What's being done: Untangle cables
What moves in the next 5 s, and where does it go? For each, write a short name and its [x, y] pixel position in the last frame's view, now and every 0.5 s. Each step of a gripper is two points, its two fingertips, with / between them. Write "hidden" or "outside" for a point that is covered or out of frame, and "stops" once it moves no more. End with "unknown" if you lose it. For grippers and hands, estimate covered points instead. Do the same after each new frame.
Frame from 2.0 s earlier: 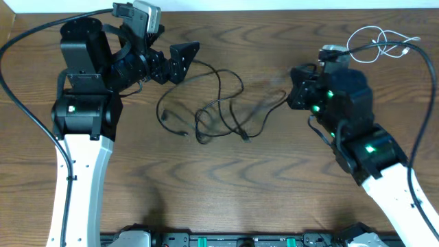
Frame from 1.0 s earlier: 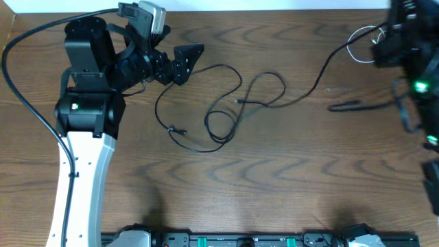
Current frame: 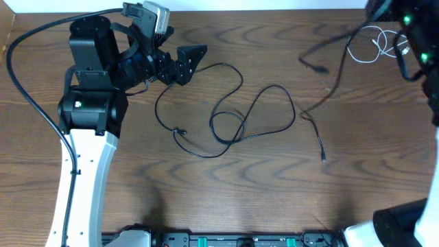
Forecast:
short black cable: [329, 86] [350, 91] [376, 98] [381, 114] [381, 133] [386, 137] [394, 132] [408, 124] [413, 110] [414, 104] [416, 106]
robot's left gripper: [174, 30]/[204, 48] [174, 30]/[204, 48] [174, 29]/[204, 48] [184, 31]/[213, 51] [184, 32]/[213, 52] [184, 33]/[213, 53] [183, 33]/[213, 52] [183, 33]/[213, 51] [189, 33]/[221, 51] stops

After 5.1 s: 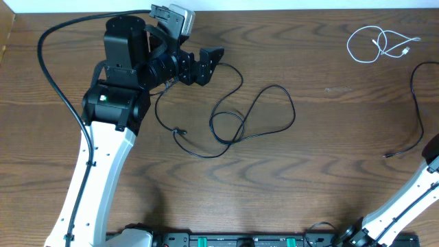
robot's left gripper: [190, 34]/[222, 51] [190, 34]/[222, 51] [191, 34]/[222, 51] [191, 35]/[222, 51] [191, 35]/[222, 51] [178, 32]/[211, 47] [150, 28]/[184, 38] [137, 28]/[173, 35] [109, 30]/[147, 31] stops
robot's right gripper: outside outside outside outside outside outside [425, 46]/outside [323, 46]/[355, 50] [264, 85]/[292, 81] [229, 125]/[254, 120] [220, 145]/[245, 143]

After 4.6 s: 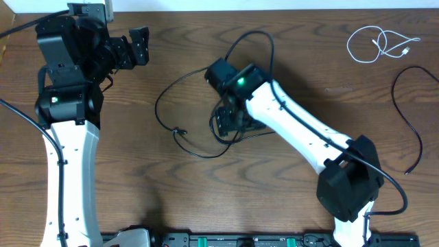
long black cable: [224, 116] [224, 116] [224, 116] [224, 116] [224, 116] [221, 114] [214, 110] [224, 87] [258, 68] [307, 54] [355, 68]
robot's right gripper: [226, 131]/[250, 127] [220, 149]/[245, 147] [219, 139]/[244, 136] [225, 125]/[249, 122] [221, 135]/[244, 132] [226, 136]/[244, 134] [227, 129]/[227, 129] [245, 74]/[245, 74] [264, 19]/[264, 19] outside outside

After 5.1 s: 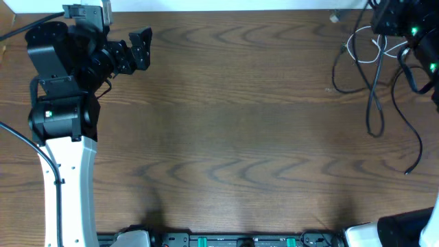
short black cable: [412, 112] [412, 112] [412, 112] [415, 121] [416, 125] stops
long black cable: [365, 72] [399, 99] [391, 120] [408, 136] [408, 143] [409, 145] [412, 155] [412, 155] [412, 163] stops
robot's left gripper: [110, 27]/[149, 32] [111, 28]/[150, 32] [111, 29]/[150, 34] [112, 30]/[150, 35] [112, 31]/[151, 36] [112, 29]/[151, 36] [118, 31]/[154, 37] [118, 31]/[154, 37] [122, 30]/[158, 37] stops

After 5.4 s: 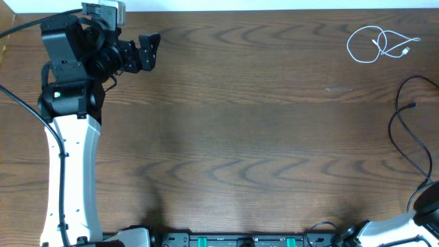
robot's left gripper: [122, 30]/[158, 37] [123, 30]/[158, 38] [109, 29]/[148, 34] [90, 31]/[135, 28] [109, 33]/[152, 31] [108, 34]/[152, 31] [109, 35]/[152, 33] [110, 38]/[152, 37] [110, 43]/[153, 42] [111, 47]/[153, 46] [114, 72]/[155, 73]
robot's right gripper: outside outside [378, 47]/[422, 57] [348, 34]/[397, 38] [348, 33]/[397, 37] [348, 33]/[397, 38] [347, 42]/[396, 47] [347, 44]/[396, 48] [346, 52]/[394, 56] stops

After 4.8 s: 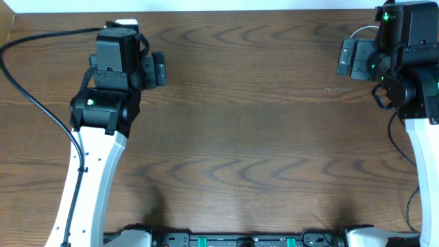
robot's left gripper: [113, 61]/[155, 61] [120, 89]/[160, 91] [120, 101]/[162, 103] [121, 125]/[161, 123] [118, 139]/[158, 136] [108, 159]/[148, 153] [110, 161]/[149, 155] [121, 145]/[157, 139] [125, 143]/[159, 137] [118, 144]/[152, 136] [117, 144]/[152, 136]

